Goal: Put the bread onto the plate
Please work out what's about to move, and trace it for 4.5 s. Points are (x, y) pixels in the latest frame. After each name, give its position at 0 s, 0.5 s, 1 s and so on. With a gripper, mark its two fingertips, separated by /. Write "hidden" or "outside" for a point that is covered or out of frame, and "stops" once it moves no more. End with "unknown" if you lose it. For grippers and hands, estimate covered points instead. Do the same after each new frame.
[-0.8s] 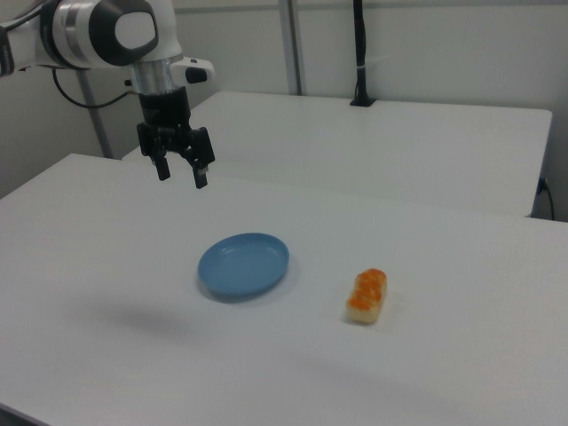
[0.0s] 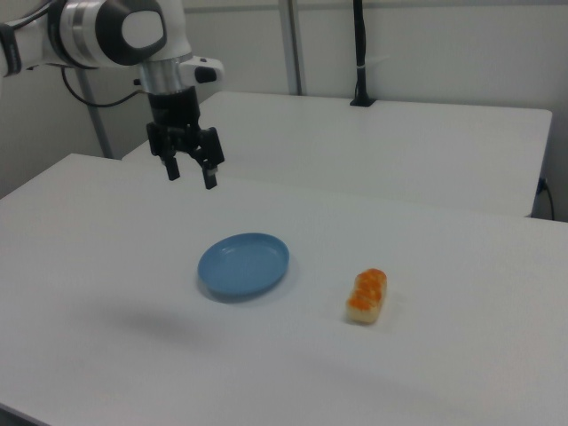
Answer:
orange-topped bread roll: (367, 296) (367, 296) (367, 296) (362, 293) (308, 267) (254, 240) (233, 236) (236, 256) (237, 263) (237, 263)
gripper: (211, 187)/(177, 180) (327, 225)/(286, 218) (389, 285)/(348, 278) (389, 306)/(354, 301) (378, 295)/(364, 292) (275, 238)/(262, 237) (236, 247)/(222, 245) (256, 252)/(226, 251) (222, 218)/(191, 213) unknown

